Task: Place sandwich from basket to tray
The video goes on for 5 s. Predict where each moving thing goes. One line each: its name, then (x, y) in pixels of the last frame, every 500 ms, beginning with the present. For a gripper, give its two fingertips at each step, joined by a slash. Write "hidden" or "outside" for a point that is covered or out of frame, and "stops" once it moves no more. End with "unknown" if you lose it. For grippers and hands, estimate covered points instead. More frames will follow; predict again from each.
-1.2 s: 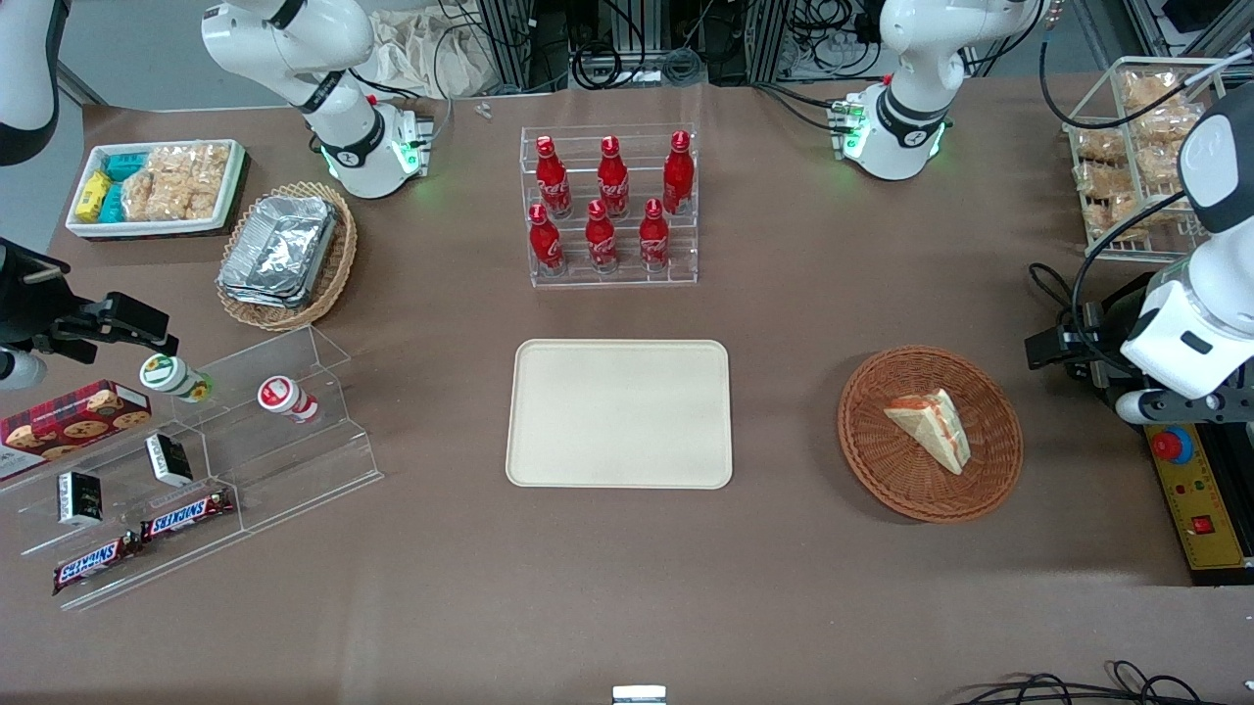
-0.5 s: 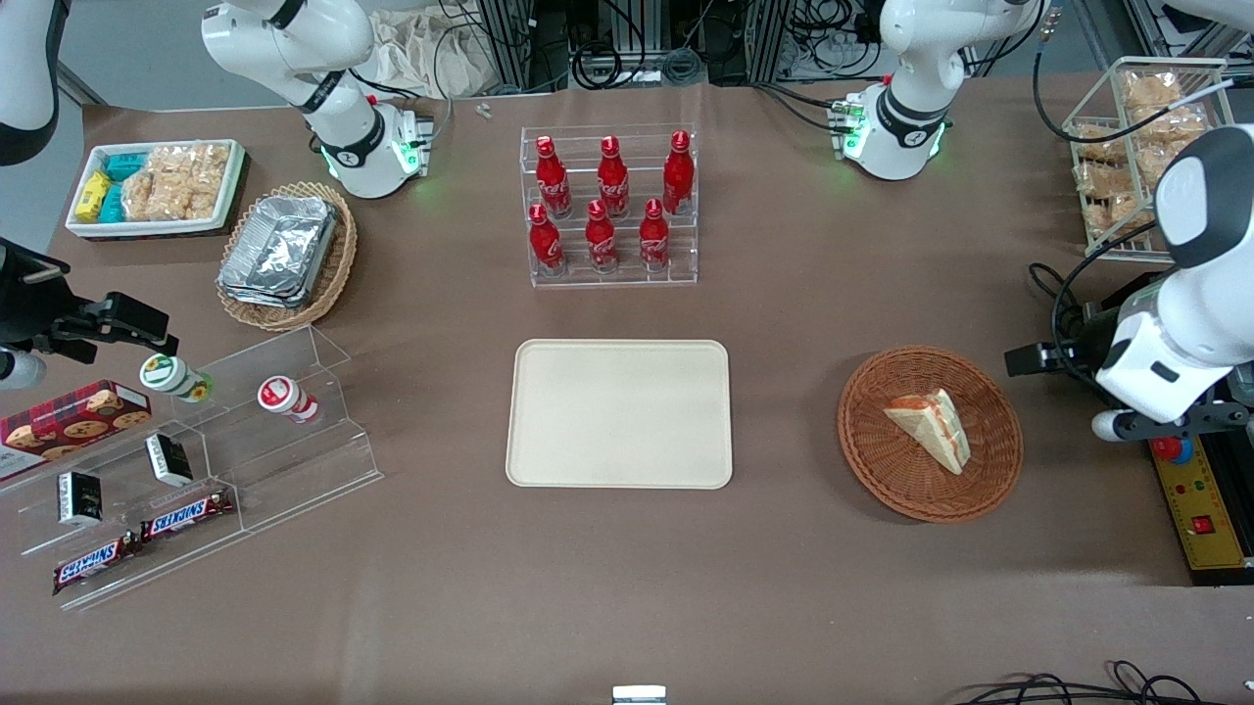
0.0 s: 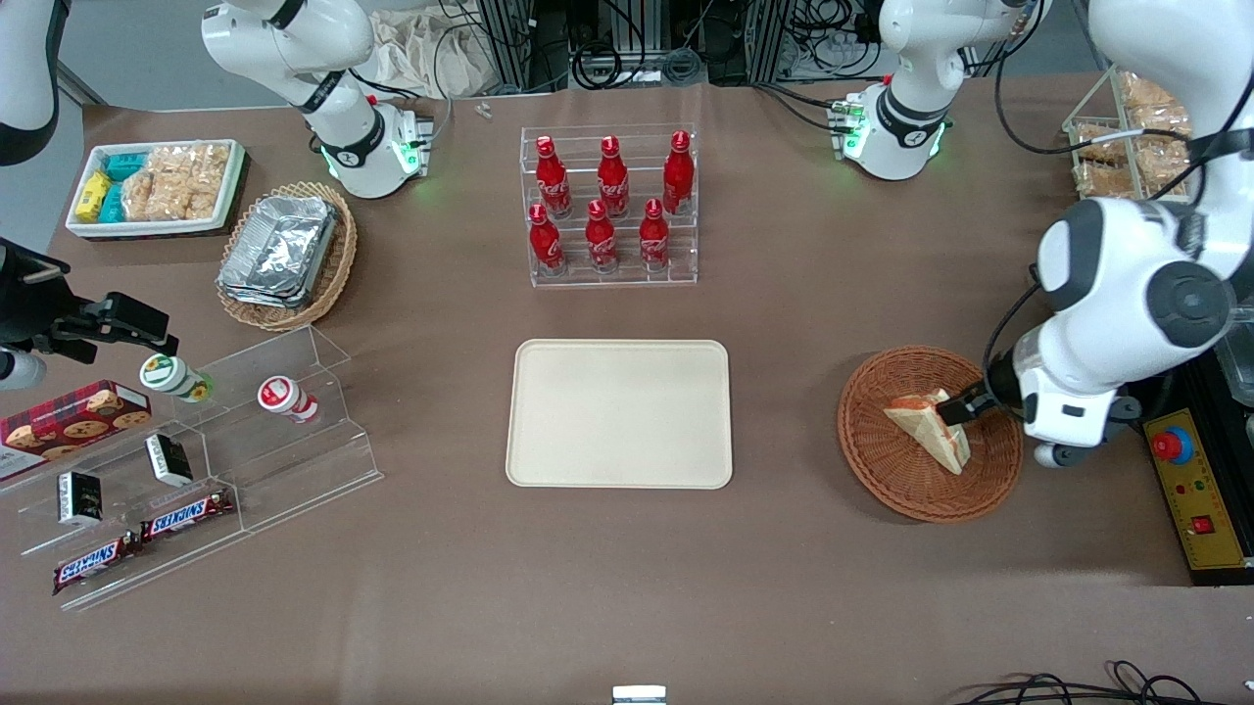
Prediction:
gripper: (949, 420)/(996, 387) (959, 429)/(998, 391) (950, 435)/(985, 397) (941, 440)/(973, 400) (931, 435)/(963, 397) (925, 432)/(955, 396) (938, 424)/(950, 411) (966, 415)/(975, 407) (903, 402)/(915, 397) (769, 415)/(780, 412) (727, 417)/(738, 416)

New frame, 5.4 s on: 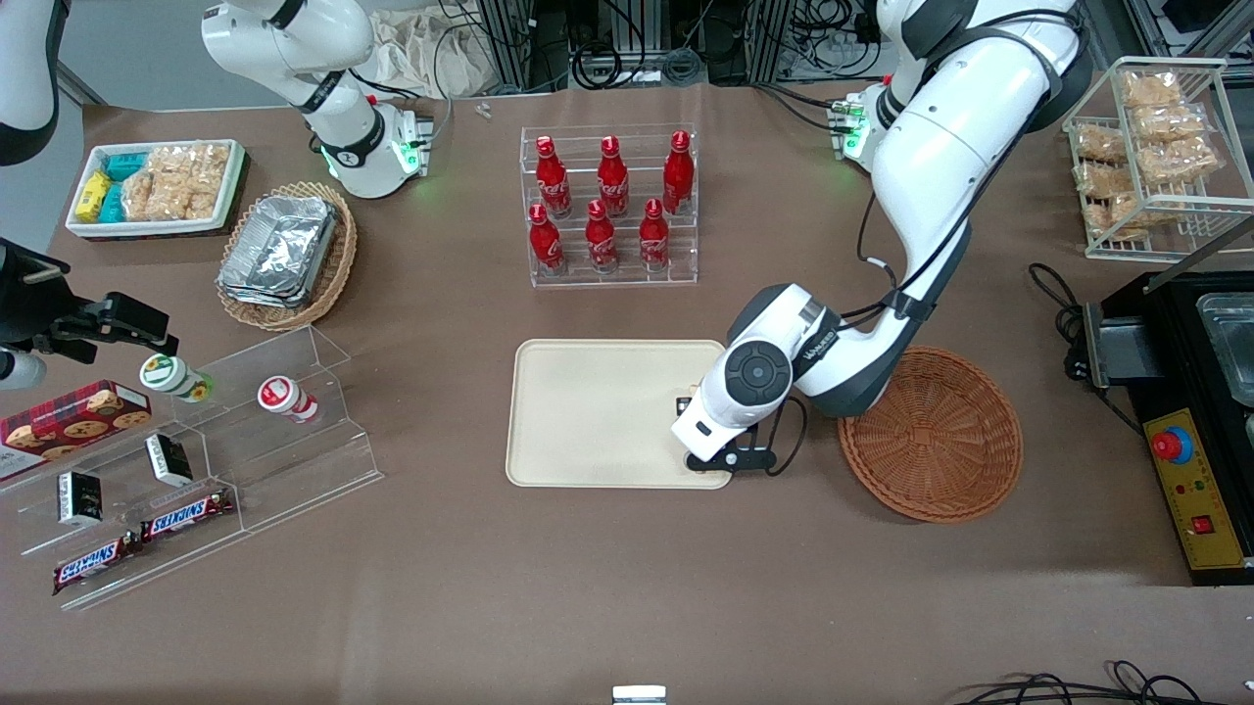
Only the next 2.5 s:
gripper: (707, 417)/(718, 416) (702, 412)/(713, 411) (688, 416)/(731, 408) (743, 444)/(801, 429) (848, 429)/(909, 403) (941, 380)/(1008, 363)

